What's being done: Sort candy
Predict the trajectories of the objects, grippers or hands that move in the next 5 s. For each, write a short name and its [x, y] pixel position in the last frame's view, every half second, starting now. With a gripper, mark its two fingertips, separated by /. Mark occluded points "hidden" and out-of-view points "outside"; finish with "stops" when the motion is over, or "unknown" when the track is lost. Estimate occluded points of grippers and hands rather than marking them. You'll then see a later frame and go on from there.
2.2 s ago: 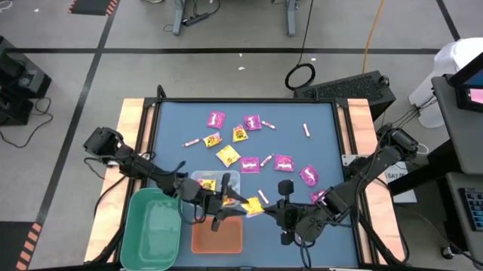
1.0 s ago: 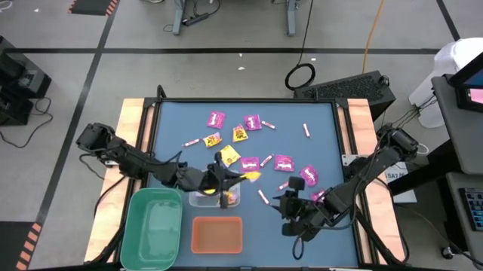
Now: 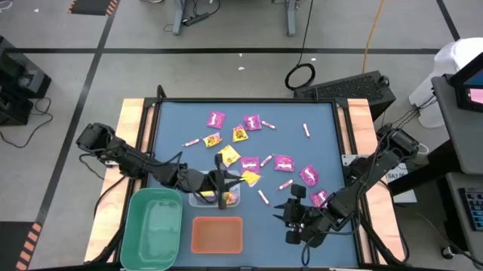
yellow candy packet: [250, 178] [250, 181] [249, 182] [244, 187] [228, 191] [215, 189] [218, 189] [221, 189] stops
robot's left gripper: [245, 179]/[245, 180] [244, 184]/[244, 185] [244, 183]/[244, 184] [242, 187]/[242, 188] [221, 188]/[221, 189] [215, 188]/[215, 188] [216, 183]/[216, 185] [216, 172]/[219, 180] [221, 172]/[224, 180] stops
robot's right gripper: [274, 214]/[275, 208] [274, 214]/[275, 208] [274, 214]/[275, 208] [274, 214]/[275, 208] [273, 208]/[274, 202] [266, 187]/[268, 181] [255, 168]/[256, 162] [248, 138]/[250, 133] [249, 137]/[251, 133] [243, 138]/[248, 132] [244, 138]/[248, 134]

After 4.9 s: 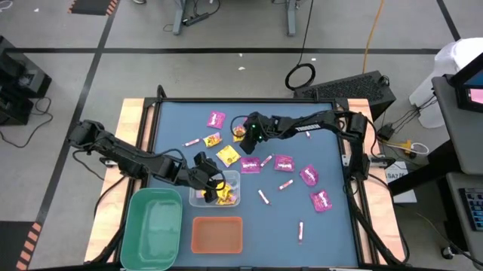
yellow and pink candy packet: [239, 133] [239, 132] [243, 141] [249, 151] [251, 154] [250, 151] [250, 149] [250, 151] [249, 151] [249, 156] [250, 163]
robot's left gripper: [222, 172]/[224, 180] [222, 172]/[224, 180] [222, 172]/[224, 180] [222, 172]/[224, 180] [222, 172]/[224, 180] [222, 172]/[224, 180] [222, 172]/[224, 180] [222, 172]/[224, 180] [222, 172]/[224, 180] [222, 172]/[224, 180] [234, 168]/[237, 176]
robot's right gripper: [244, 139]/[248, 134] [243, 140]/[246, 137] [245, 141]/[245, 141] [259, 155]/[259, 155] [261, 156]/[262, 155] [257, 155]/[260, 149] [256, 152]/[260, 146] [256, 155]/[260, 148] [256, 152]/[256, 151] [255, 157]/[255, 156] [261, 161]/[261, 161]

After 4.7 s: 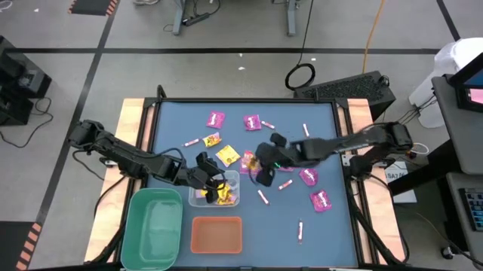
yellow and pink candy packet: [250, 161] [250, 164] [251, 167] [252, 169] [252, 170] [249, 173] [241, 178] [237, 188] [236, 188] [236, 192] [235, 193]
robot's left gripper: [225, 172]/[227, 180] [242, 172]/[244, 181] [247, 168]/[250, 178] [246, 164]/[250, 173] [249, 172]/[249, 174] [245, 174]/[245, 175] [236, 181]/[236, 182] [231, 192]/[231, 193] [231, 189]/[230, 190] [230, 191]/[230, 192] [229, 194]/[229, 195]
robot's right gripper: [256, 160]/[256, 160] [265, 164]/[265, 163] [260, 171]/[260, 171] [260, 170]/[260, 170] [260, 170]/[260, 170] [256, 186]/[259, 182] [262, 206]/[264, 200] [263, 198]/[264, 192] stops

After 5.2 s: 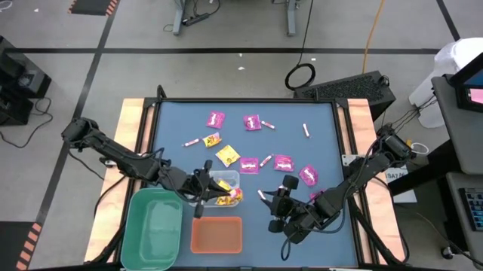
yellow and pink candy packet: [235, 193] [235, 188] [235, 183] [225, 183] [219, 183] [220, 185] [217, 188] [211, 191] [207, 193] stops
robot's left gripper: [229, 194]/[229, 195] [229, 193]/[229, 194] [230, 183]/[230, 184] [221, 184]/[221, 185] [216, 183]/[216, 184] [216, 185]/[216, 186] [216, 179]/[217, 188] [218, 168]/[220, 177] [217, 160]/[220, 169] [219, 160]/[221, 169] [219, 156]/[222, 165]
robot's right gripper: [262, 198]/[264, 192] [262, 198]/[264, 192] [262, 198]/[264, 192] [262, 199]/[264, 193] [262, 199]/[264, 193] [262, 199]/[263, 193] [259, 187]/[262, 182] [249, 169]/[250, 163] [240, 154]/[241, 149] [238, 159]/[238, 150] [238, 161]/[238, 153]

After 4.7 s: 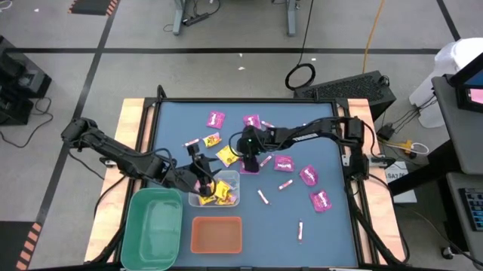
yellow candy packet: [228, 155] [225, 155] [223, 154] [223, 154] [223, 154] [222, 153] [227, 150] [234, 147] [237, 151] [237, 157] [235, 156]
robot's right gripper: [239, 160]/[239, 150] [238, 160]/[239, 155] [238, 157]/[238, 156] [235, 159]/[235, 153] [233, 161]/[232, 153] [233, 158]/[233, 157] [237, 151]/[237, 151] [239, 144]/[239, 144] [244, 143]/[244, 143] [246, 154]/[246, 153] [240, 166]/[241, 157]

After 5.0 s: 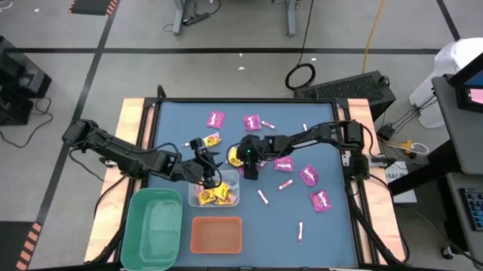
yellow candy packet: [235, 156] [238, 155] [240, 152] [245, 159] [248, 184] [249, 192] [247, 192] [246, 190] [247, 180] stops
robot's left gripper: [220, 153]/[222, 162] [220, 154]/[222, 163] [220, 154]/[222, 163] [232, 162]/[233, 172] [239, 181]/[237, 190] [242, 185]/[241, 194] [243, 189]/[242, 196] [242, 194]/[242, 194] [240, 178]/[240, 178] stops
robot's right gripper: [240, 166]/[241, 157] [241, 161]/[241, 161] [243, 154]/[243, 154] [250, 165]/[250, 165] [252, 188]/[252, 188] [254, 195]/[254, 195] [252, 195]/[252, 195] [252, 193]/[252, 193] [256, 179]/[256, 173] [254, 182]/[255, 170] [250, 179]/[250, 177]

